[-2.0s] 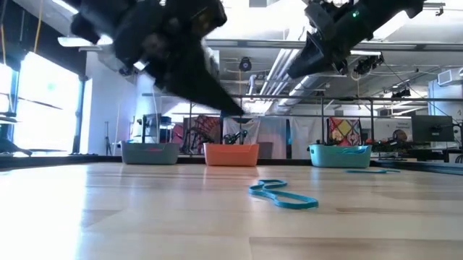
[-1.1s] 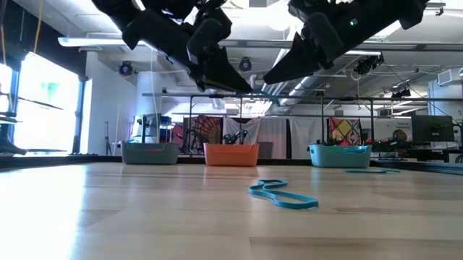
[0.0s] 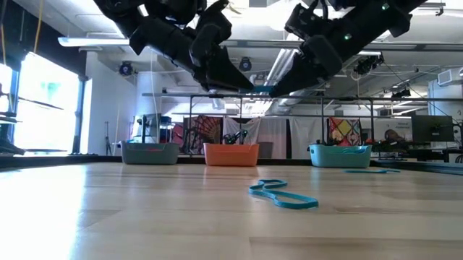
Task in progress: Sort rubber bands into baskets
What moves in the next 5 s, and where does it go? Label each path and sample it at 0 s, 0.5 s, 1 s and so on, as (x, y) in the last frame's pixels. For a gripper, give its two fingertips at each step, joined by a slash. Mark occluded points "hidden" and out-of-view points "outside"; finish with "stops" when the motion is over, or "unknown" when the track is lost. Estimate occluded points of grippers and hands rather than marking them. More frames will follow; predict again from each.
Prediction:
teal rubber band: (260, 90) (293, 105) (329, 132) (332, 139) (336, 147) hidden hidden hidden hidden hidden hidden
teal rubber band: (372, 171) (372, 171) (372, 171) (372, 171) (372, 171) (372, 171) (372, 171) (372, 171) (372, 171) (375, 169) (360, 157)
robot's left gripper: (251, 90)/(252, 88) (256, 79)/(261, 72) (257, 77)/(262, 71) (256, 79)/(261, 73) (256, 80)/(261, 73) (255, 82)/(260, 75) (256, 81)/(260, 75) (264, 67)/(264, 58) (258, 70)/(256, 60) (256, 73)/(254, 63) (256, 73)/(254, 64)
robot's right gripper: (270, 96)/(270, 96) (302, 110)/(302, 110) (332, 134)/(332, 134) (328, 156)/(328, 156) (330, 165)/(334, 164) (320, 140)/(331, 138) (327, 125)/(335, 125) (365, 146)/(366, 147) (380, 170)/(377, 167) (386, 178)/(386, 178) (352, 147)/(352, 147)

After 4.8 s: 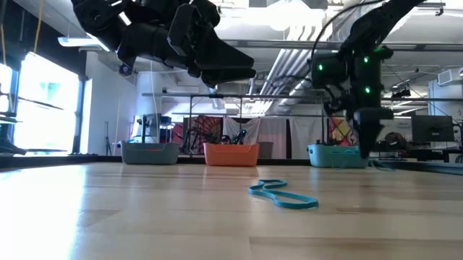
teal rubber band: (365, 162) (351, 145) (340, 134) (342, 145) (342, 150) hidden hidden hidden hidden hidden hidden
robot's left gripper: (256, 73)/(254, 63) (256, 73)/(254, 63) (256, 74)/(254, 64) (256, 71)/(253, 59) (255, 70)/(250, 59) (248, 76)/(240, 70) (230, 77)/(228, 77) (224, 76)/(224, 76) (239, 107)/(239, 107) (249, 151)/(229, 157) (260, 162)/(236, 170)
robot's right gripper: (365, 160)/(365, 160) (335, 126)/(335, 125) (338, 129)/(338, 129) (340, 149)/(340, 149) (334, 145)/(336, 140) (330, 125)/(332, 123) (306, 121)/(306, 121) (294, 122)/(294, 122) (303, 110)/(303, 110) stops

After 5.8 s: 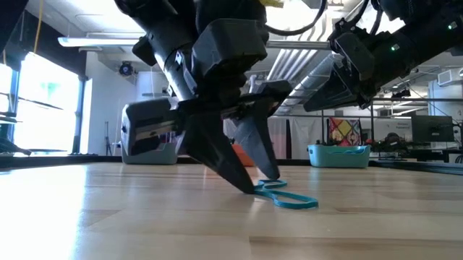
teal rubber band: (282, 194) (285, 194) (284, 186) (260, 133) (278, 123) (286, 112) (293, 108) (299, 115) (314, 118) (326, 123) (334, 139)
robot's left gripper: (275, 181)/(252, 193) (272, 190)/(256, 198) (265, 183)/(265, 183) (271, 121)/(271, 121) (275, 107)/(275, 107) (284, 94)/(284, 94) (287, 90)/(287, 90) (291, 83)/(292, 80) (284, 86)/(287, 82) (279, 87)/(282, 83) (281, 84)/(283, 79)
robot's right gripper: (304, 108)/(304, 108) (305, 109)/(305, 109) (305, 109)/(305, 109) (307, 105)/(308, 108) (301, 103)/(304, 106) (295, 103)/(296, 100) (291, 104)/(291, 103) (296, 107)/(296, 107) (318, 115)/(318, 115) (334, 115)/(334, 115) (338, 138)/(338, 138)

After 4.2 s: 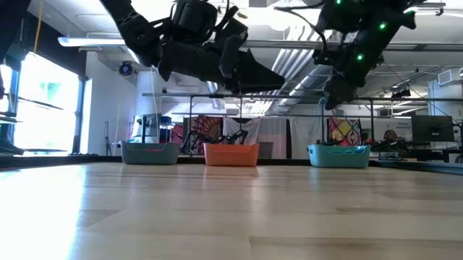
teal rubber band: (322, 113) (329, 129) (340, 146) (344, 150) stops
robot's left gripper: (282, 86)/(284, 82) (280, 87)/(282, 82) (282, 79)/(284, 74) (282, 71)/(285, 65) (266, 71)/(268, 66) (235, 61)/(235, 57) (204, 56)/(203, 54) (185, 62)/(184, 59) (177, 59)/(175, 57) (163, 55)/(161, 52) (136, 50)/(135, 49)
robot's right gripper: (326, 109)/(326, 109) (334, 120)/(334, 120) (340, 146)/(340, 146) (337, 141)/(343, 137) (314, 133)/(315, 133) (290, 117)/(290, 117) (289, 99)/(289, 99) (298, 86)/(298, 86) (318, 89)/(318, 89) (348, 85)/(348, 85) (362, 82)/(362, 82)

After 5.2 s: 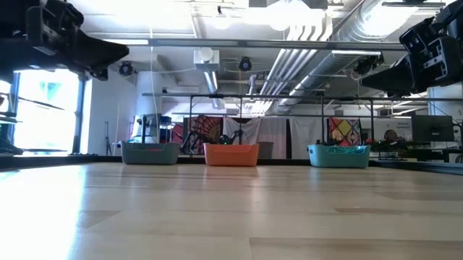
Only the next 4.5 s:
robot's left gripper: (130, 51)/(129, 50) (117, 44)/(116, 43) (121, 47)/(120, 46) (126, 59)/(125, 58) (127, 74)/(127, 73) (127, 79)/(127, 79) stops
robot's right gripper: (362, 84)/(362, 84) (361, 85)/(361, 85) (357, 87)/(357, 87) (353, 79)/(353, 79) stops

